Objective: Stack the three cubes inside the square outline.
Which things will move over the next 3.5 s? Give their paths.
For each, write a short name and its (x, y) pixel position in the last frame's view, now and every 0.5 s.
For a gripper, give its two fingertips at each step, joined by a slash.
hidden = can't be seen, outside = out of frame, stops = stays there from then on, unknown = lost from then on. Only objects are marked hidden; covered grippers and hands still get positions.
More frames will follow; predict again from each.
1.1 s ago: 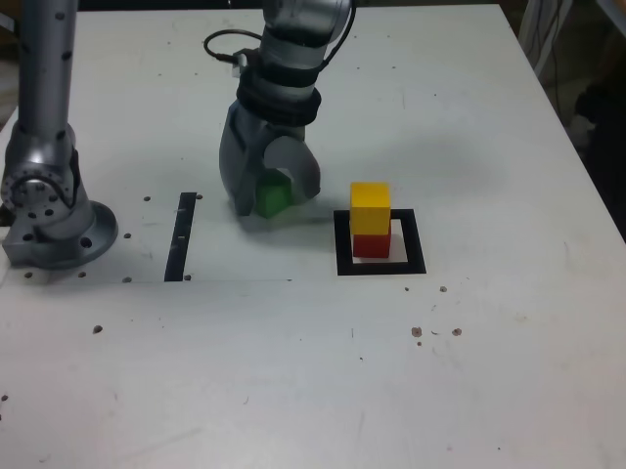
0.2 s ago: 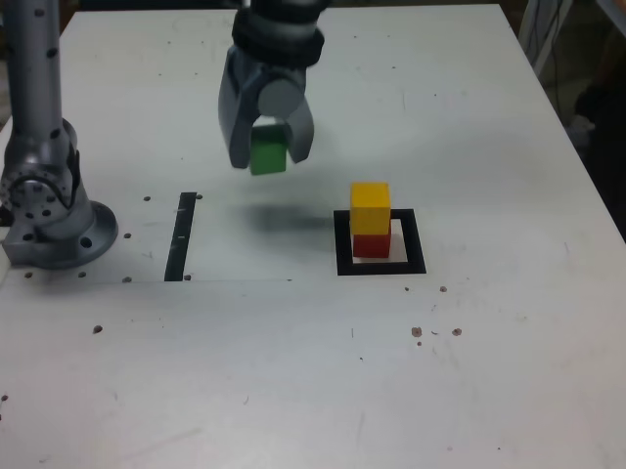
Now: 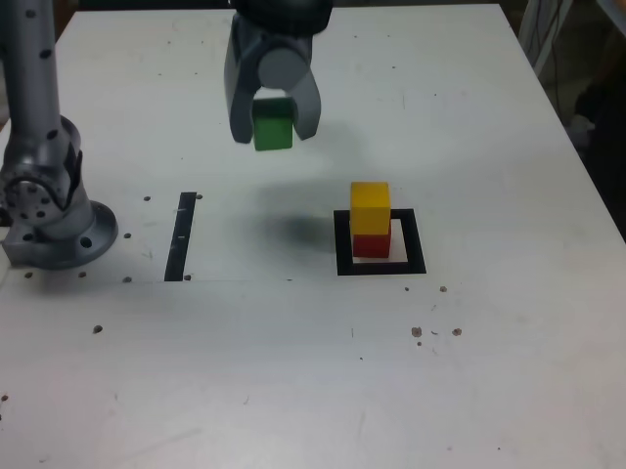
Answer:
green cube: (273, 124) (365, 130) (378, 163) (373, 169) (367, 178) stops
gripper: (274, 135)/(253, 133) (372, 144)/(348, 142) (384, 176)/(358, 172) (373, 178)/(348, 174) (374, 191)/(346, 185) (408, 199)/(345, 186) (427, 191)/(339, 174) (366, 110)/(267, 104)

